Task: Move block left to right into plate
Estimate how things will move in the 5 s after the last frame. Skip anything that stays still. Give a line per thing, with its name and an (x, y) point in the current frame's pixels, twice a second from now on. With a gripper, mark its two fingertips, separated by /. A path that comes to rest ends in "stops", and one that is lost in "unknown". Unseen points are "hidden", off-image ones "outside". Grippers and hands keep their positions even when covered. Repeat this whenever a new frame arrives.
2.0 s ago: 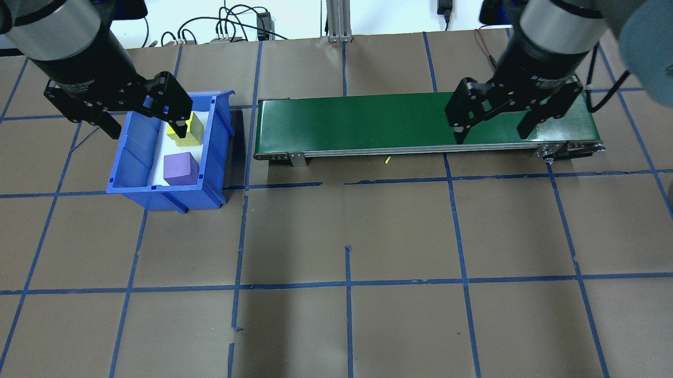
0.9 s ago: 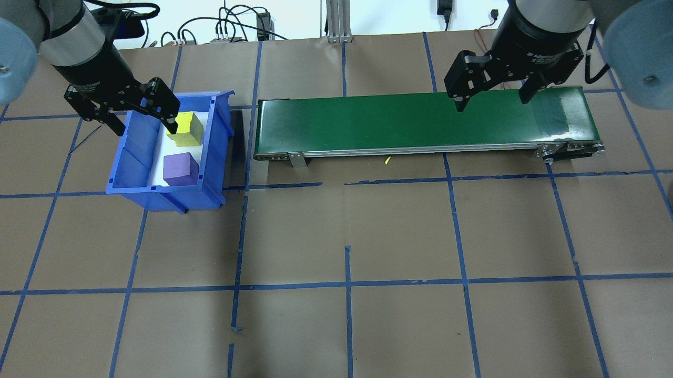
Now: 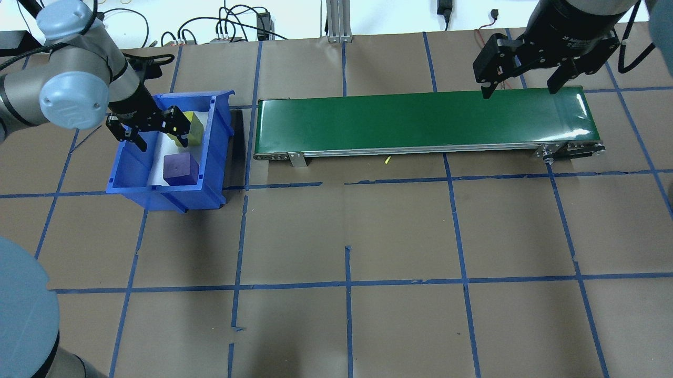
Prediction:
purple block: (181, 169) (181, 169) (176, 167) (165, 132) (208, 109) (260, 107) (275, 116) (290, 118) (304, 117) (318, 117) (330, 116)
robot's left gripper: (146, 149)/(185, 145) (173, 171)/(184, 169) (177, 172)/(180, 171) (165, 138)/(169, 137) (205, 107)/(210, 107) (256, 106)/(270, 106) (257, 116)/(293, 117) (250, 106)/(289, 107) (176, 102)/(218, 99) (146, 114)/(185, 112) (160, 124)/(194, 121)
robot's right gripper: (486, 93)/(548, 89) (486, 97)/(548, 93) (486, 100)/(548, 96) (486, 101)/(547, 97) (485, 102)/(547, 98) (486, 102)/(547, 98) (486, 103)/(547, 99) (486, 103)/(547, 99) (488, 100)/(549, 96) (494, 105)/(552, 93) (502, 118)/(559, 106)

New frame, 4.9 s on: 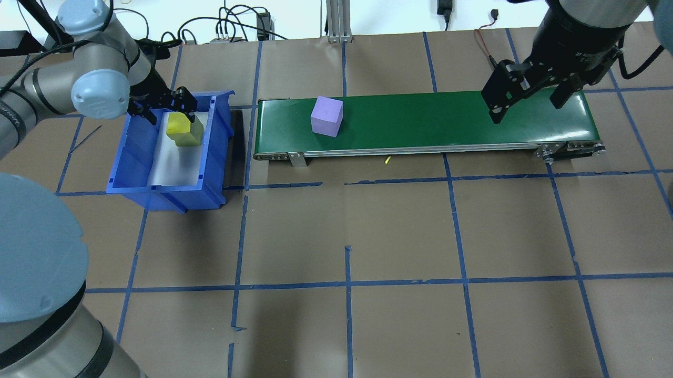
purple block: (327, 117) (339, 116) (352, 114) (365, 114) (379, 114) (393, 113) (407, 113) (420, 112) (434, 112) (448, 111) (462, 111)
yellow block: (185, 128) (185, 128) (182, 126) (187, 108) (236, 103) (266, 110) (281, 116) (294, 117) (307, 117) (320, 116) (334, 116)
robot's left gripper: (155, 121)/(191, 119) (174, 128)/(189, 127) (180, 125)/(189, 124) (182, 106)/(193, 105) (230, 92)/(242, 93) (261, 105)/(285, 106) (261, 110)/(297, 112) (244, 95)/(286, 96) (149, 109)/(204, 104) (122, 146)/(182, 139) (119, 154)/(180, 147)
robot's right gripper: (496, 117)/(553, 104) (560, 106)/(620, 106) (643, 100)/outside (659, 98)/outside (623, 107)/(666, 121) (592, 115)/(629, 128) (585, 124)/(621, 138) (590, 112)/(626, 125) (558, 81)/(589, 95) (514, 81)/(544, 95) (490, 85)/(521, 100)

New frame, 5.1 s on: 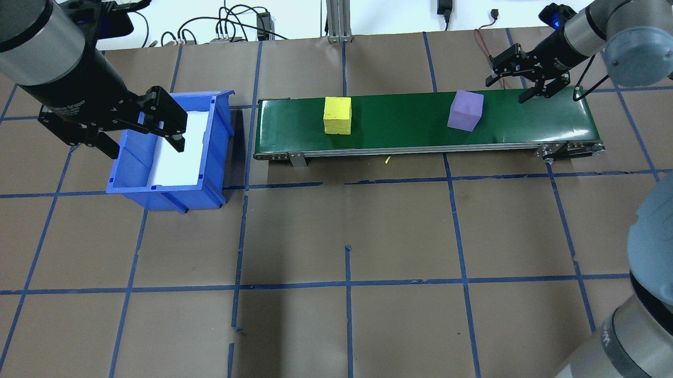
purple block: (466, 110) (480, 110) (491, 110) (516, 110) (555, 106) hidden hidden hidden hidden hidden hidden
yellow block: (338, 116) (352, 114) (366, 114) (380, 113) (394, 113) (409, 112) (423, 112) (436, 111) (450, 111) (463, 110) (476, 110)
robot's right gripper: (486, 84)/(517, 100) (471, 87)/(501, 104) (474, 106)/(495, 116) (495, 112)/(503, 115) (576, 114)/(585, 115) outside outside outside outside outside (595, 102)/(632, 105)

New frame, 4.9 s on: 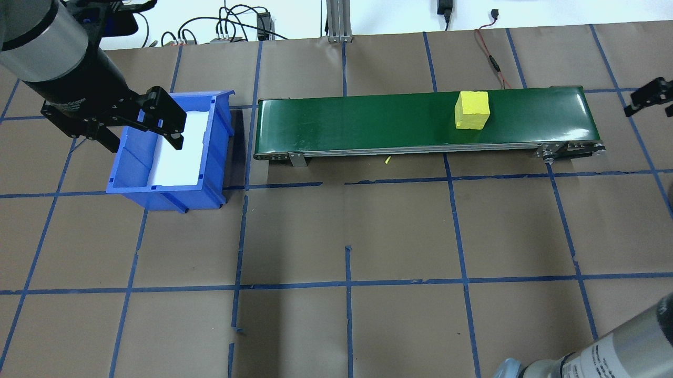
yellow block: (472, 110) (486, 109) (501, 108) (514, 109) (534, 108) (616, 116) hidden hidden hidden hidden hidden
robot's right gripper: (627, 113)/(665, 114) (533, 92)/(569, 98) (497, 85)/(531, 97) (496, 104)/(523, 112) (515, 116)/(528, 119) (595, 120)/(609, 122) outside outside outside outside outside

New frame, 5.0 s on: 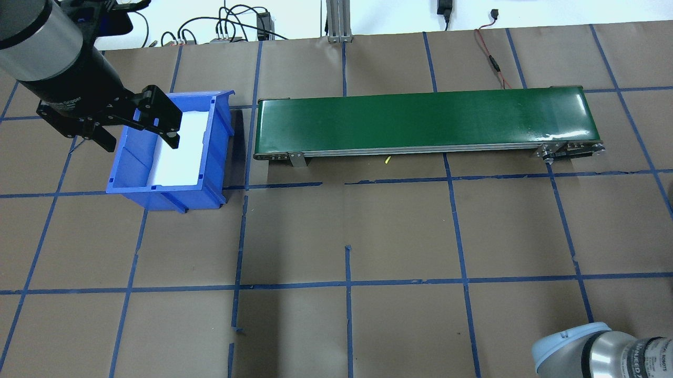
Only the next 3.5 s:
robot's right gripper: outside outside outside (624, 108)/outside (507, 98)/(567, 96) (448, 102)/(508, 102) (446, 102)/(507, 104) (445, 111)/(508, 113)

